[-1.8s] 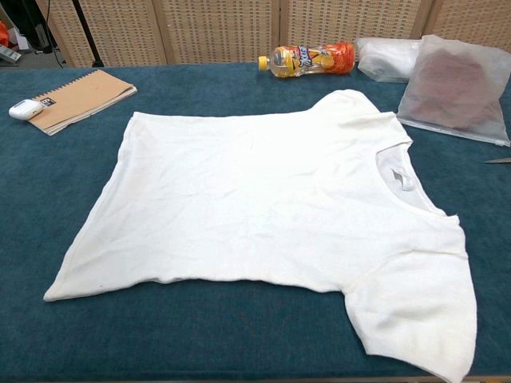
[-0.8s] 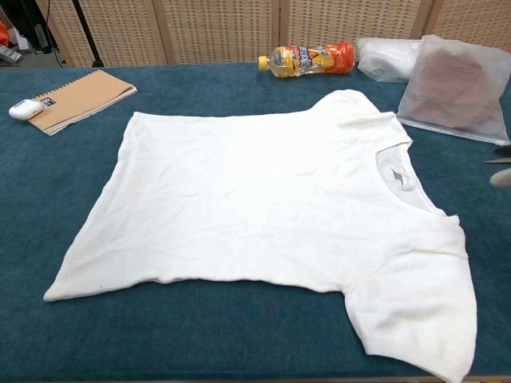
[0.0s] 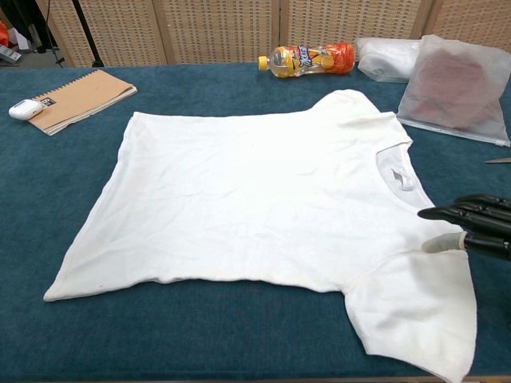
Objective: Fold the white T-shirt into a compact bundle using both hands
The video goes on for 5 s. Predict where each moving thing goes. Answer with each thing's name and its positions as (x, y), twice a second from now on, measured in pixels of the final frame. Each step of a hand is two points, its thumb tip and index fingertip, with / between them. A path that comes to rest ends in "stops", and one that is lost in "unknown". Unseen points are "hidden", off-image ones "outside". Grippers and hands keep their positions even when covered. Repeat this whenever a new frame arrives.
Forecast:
white T-shirt: (277, 213) (276, 212) (274, 211) (273, 209) (273, 206) (273, 204) (274, 202) (274, 200) (275, 199) (276, 197) (276, 214)
left robot hand: outside outside outside outside (0, 293)/(45, 221) (28, 304)/(71, 236) (53, 299)/(89, 246) (62, 285)/(88, 255) (68, 276)/(82, 268) (62, 262)/(74, 261) (24, 265)/(34, 262)
right robot hand: (509, 323)/(422, 248) (465, 317)/(387, 244) (441, 297)/(393, 260) (441, 281)/(417, 274) (448, 268)/(427, 266) (454, 256)/(430, 256) (460, 249)/(435, 250) (464, 244)/(438, 244) (467, 238)/(441, 238) (474, 241)/(449, 237) (488, 276)/(461, 270)

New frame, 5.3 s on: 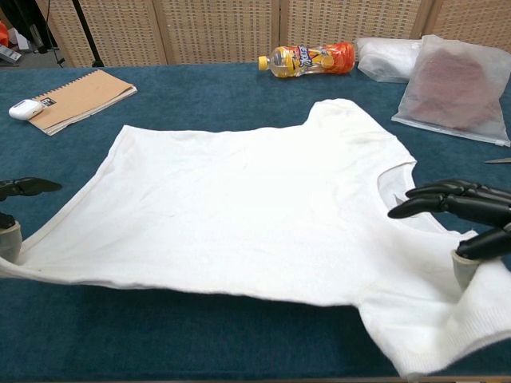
white T-shirt: (276, 225) (274, 249) (268, 240) (257, 199) (263, 183) (259, 181) (259, 182) (258, 180) stops
left robot hand: (0, 269)/(8, 264) (0, 306)/(0, 297) (12, 265)/(16, 258) (50, 163)/(64, 162) (97, 146)/(107, 136) (103, 150)/(110, 137) (101, 163)/(107, 142) (82, 131)/(94, 75) (52, 113)/(65, 52) (32, 110)/(47, 50) (34, 115)/(53, 55)
right robot hand: (497, 298)/(468, 292) (509, 338)/(483, 330) (491, 280)/(468, 275) (435, 136)/(420, 140) (394, 124)/(384, 121) (371, 122)/(365, 118) (365, 121)/(358, 117) (357, 116)/(351, 110) (349, 111)/(343, 99) (350, 126)/(333, 79) (372, 99)/(352, 27)

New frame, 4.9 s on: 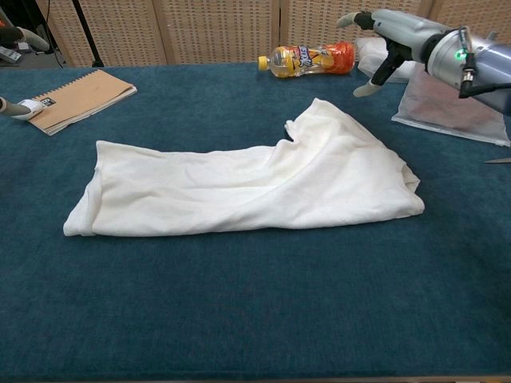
white T-shirt: (255, 179) (255, 179) (255, 179) (255, 179) (255, 179) (255, 179) (217, 168) (89, 163) (87, 161) (114, 158) (140, 161)
left robot hand: (30, 111)/(49, 49) (61, 142)/(83, 85) (106, 161)/(120, 112) (112, 166)/(120, 136) (114, 165)/(115, 147) (114, 164)/(109, 152) (61, 140)/(56, 125) outside outside (74, 99)/(74, 82) (175, 117)/(172, 102)
right robot hand: (354, 94)/(337, 26) (457, 125)/(425, 37) outside outside outside outside outside (509, 168)/(498, 87) (509, 165)/(499, 83) (509, 158)/(506, 75) outside

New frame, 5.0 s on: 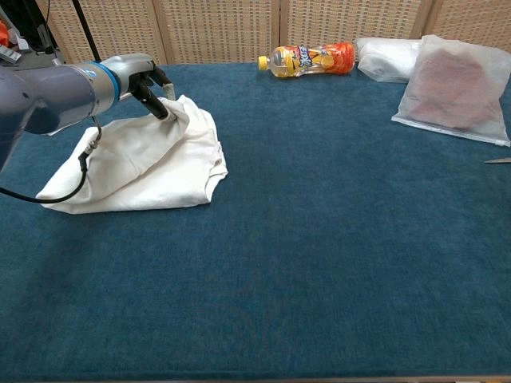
left robot hand: (175, 117)/(172, 102) (194, 124)/(196, 85) (125, 123)/(145, 58) (92, 145)/(113, 101) (101, 154)/(123, 125) (109, 139)/(125, 119) (141, 139)/(156, 128) (182, 144)/(200, 101) (199, 148)/(222, 50) (193, 169)/(216, 85) (222, 178)/(245, 95)

